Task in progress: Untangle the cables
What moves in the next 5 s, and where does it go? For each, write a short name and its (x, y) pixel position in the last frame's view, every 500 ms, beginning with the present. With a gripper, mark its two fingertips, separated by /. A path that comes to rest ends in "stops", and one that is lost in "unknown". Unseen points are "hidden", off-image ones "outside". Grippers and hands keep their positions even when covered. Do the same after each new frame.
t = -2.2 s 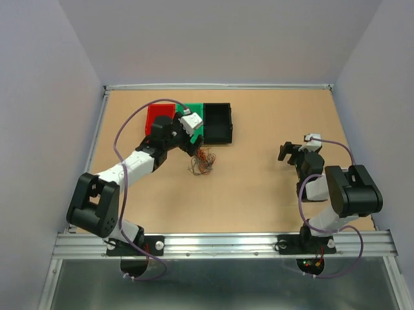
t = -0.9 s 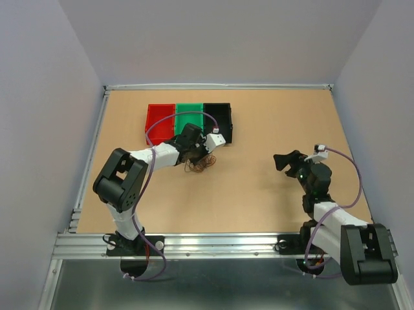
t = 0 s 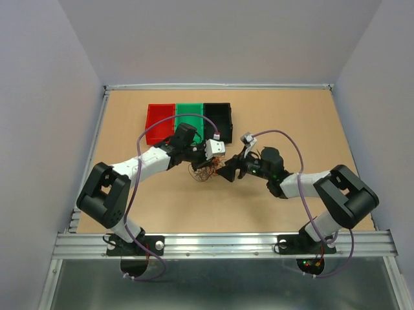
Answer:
tangled wire bundle: (204, 168) (209, 169) (217, 168) (219, 162) (225, 151) (252, 154) (269, 168) (255, 173) (240, 177) (236, 177) (235, 177)
orange cable: (206, 166) (210, 167) (215, 167) (214, 161) (207, 145) (178, 128) (162, 128) (192, 158) (209, 175) (212, 173) (213, 173)
thin black cable: (202, 170) (206, 172) (213, 171) (213, 164) (207, 148) (200, 133) (200, 138) (210, 160) (213, 172) stops
robot's left gripper: (213, 164)/(213, 165) (209, 157)/(211, 169) (209, 154)/(212, 172) (216, 166)/(216, 169) (193, 138)/(193, 138) (170, 128)/(170, 128) (153, 122)/(153, 122) (194, 152)/(194, 152) (207, 168)/(207, 168) (210, 166)/(210, 166) (210, 167)/(210, 167)
robot's right gripper: (216, 171)/(223, 164) (217, 163)/(217, 163) (221, 162)/(221, 162) (222, 161)/(222, 161) (253, 151)/(253, 151) (290, 156)/(290, 156) (300, 162)/(302, 164) (251, 166)/(268, 160) (228, 186)/(237, 171) (228, 194)/(231, 176) (228, 190)/(231, 176)

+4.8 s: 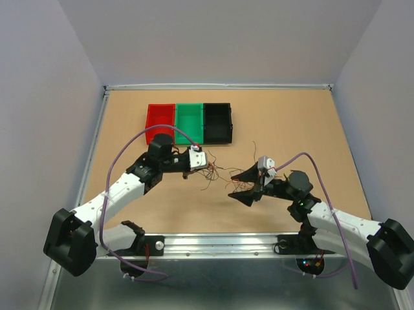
tangled wire bundle: (235, 178) (235, 177) (237, 178) (237, 183) (237, 184) (237, 185) (242, 173) (242, 168) (238, 174) stops
orange cable: (213, 172) (213, 174) (211, 176) (218, 184) (218, 181) (219, 179) (222, 133) (216, 118) (211, 142) (215, 151) (200, 136)
thin black cable: (215, 172) (215, 174) (218, 178) (222, 186) (221, 189) (221, 190) (218, 165) (217, 154) (213, 172) (208, 177) (212, 169)
robot's left gripper: (210, 166)/(210, 166) (211, 169)/(211, 169) (211, 159)/(211, 181) (213, 159)/(212, 182) (224, 174)/(222, 186) (223, 172)/(223, 172) (233, 136)/(233, 136) (209, 93)/(209, 93) (210, 127)/(210, 127) (222, 147)/(222, 147) (199, 125)/(199, 125)
robot's right gripper: (227, 193)/(230, 179) (230, 186)/(233, 176) (230, 180)/(230, 180) (230, 172)/(230, 172) (230, 161)/(230, 161) (231, 166)/(234, 160) (214, 179)/(219, 167) (219, 169)/(219, 169) (228, 183)/(237, 164) (213, 171)/(219, 158) (222, 160)/(222, 160)

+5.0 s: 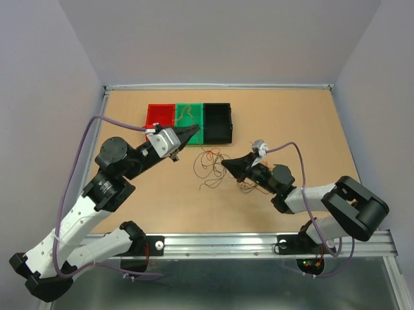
tangled wire bundle: (237, 174) (257, 172) (257, 173) (247, 174) (241, 174) (244, 174) (244, 173) (257, 174) (277, 176) stops
orange cable: (200, 136) (162, 119) (172, 123) (198, 140) (205, 147) (201, 142) (194, 138) (143, 112) (155, 108) (153, 114) hidden
thin black cable: (212, 169) (235, 149) (235, 153) (218, 164) (214, 169) (211, 170) (211, 169) (232, 170) (265, 169) (269, 167) (269, 167)
robot's left gripper: (199, 125)/(199, 125) (157, 105)/(157, 105) (178, 113)/(178, 113) (213, 146)/(213, 146) (212, 144)/(212, 144) (207, 140)/(207, 140) (200, 133)/(200, 133) (147, 105)/(147, 105) (156, 103)/(156, 103) (158, 101)/(158, 101) (165, 121)/(165, 121)
robot's right gripper: (222, 160)/(222, 160) (280, 148)/(280, 148) (279, 154)/(285, 155) (233, 184)/(246, 169) (206, 182)/(214, 164) (188, 178)/(195, 164) (194, 173)/(194, 173) (228, 170)/(228, 170) (258, 159)/(258, 159) (268, 151)/(268, 151) (268, 153)/(268, 153)

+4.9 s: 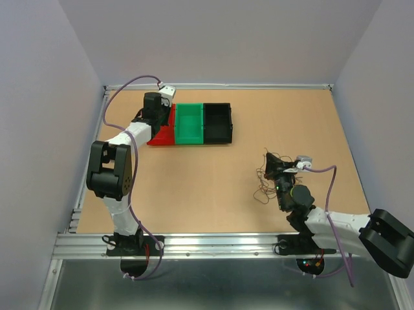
thin black cable: (269, 167) (269, 167) (267, 167) (263, 165) (262, 165) (261, 165) (248, 156) (243, 138) (239, 150) (237, 153) (236, 152)
robot's left gripper: (165, 116)/(165, 116) (164, 129)/(166, 130) (160, 125)/(171, 130) (159, 120)/(171, 125) (165, 123)/(165, 123) (158, 124)/(163, 126) (159, 104)/(172, 112) (203, 118)/(210, 136) (213, 138)/(217, 158) (221, 132)/(225, 147) (228, 140)/(231, 153)
robot's right gripper: (268, 152)/(268, 152) (267, 155)/(267, 155) (258, 158)/(258, 158) (254, 160)/(254, 160) (254, 160)/(254, 160) (252, 160)/(252, 160) (233, 152)/(233, 152) (224, 132)/(224, 132) (225, 153)/(225, 153) stops

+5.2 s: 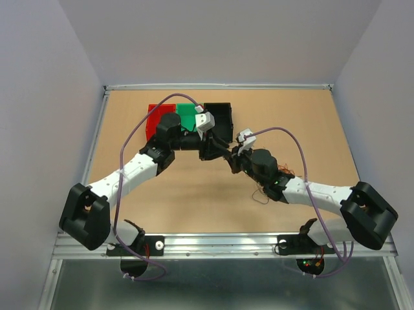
thin black cable: (236, 152) (232, 151) (230, 152) (227, 151) stops
robot's left gripper: (230, 147)/(231, 152) (226, 144)/(226, 144) (219, 143)/(219, 143) (214, 139)/(214, 139) stops
robot's right gripper: (224, 154)/(224, 154) (223, 159)/(230, 154) (228, 158)/(235, 154) (225, 161)/(241, 151) (231, 165)/(242, 157) (222, 169)/(231, 163) (225, 161)/(235, 156) (229, 160)/(237, 156) (232, 165)/(240, 162) (234, 162)/(243, 159) (237, 161)/(245, 158)

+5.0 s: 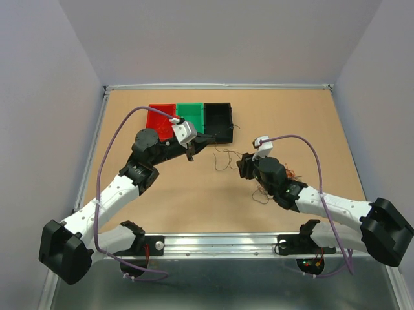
thin black cable: (226, 154) (226, 154) (226, 154) (228, 153) (240, 150) (248, 147) (245, 148) (242, 150) (235, 147) (226, 140) (214, 134)
robot's left gripper: (215, 138)/(215, 138) (215, 137)/(215, 137) (215, 137)/(215, 137) (215, 137)/(215, 137) (216, 134)/(216, 134) (219, 134)/(219, 134) (190, 113)/(190, 113) (206, 138)/(206, 138) (213, 139)/(213, 139) (176, 111)/(176, 111) (181, 115)/(181, 115)
robot's right gripper: (237, 161)/(245, 158) (237, 163)/(245, 160) (234, 166)/(240, 164) (235, 162)/(235, 162) (254, 157)/(254, 157) (277, 157)/(277, 157) (287, 161)/(287, 161) (274, 159)/(274, 159) (247, 152)/(247, 152) (312, 155)/(312, 155) (291, 157)/(291, 157)

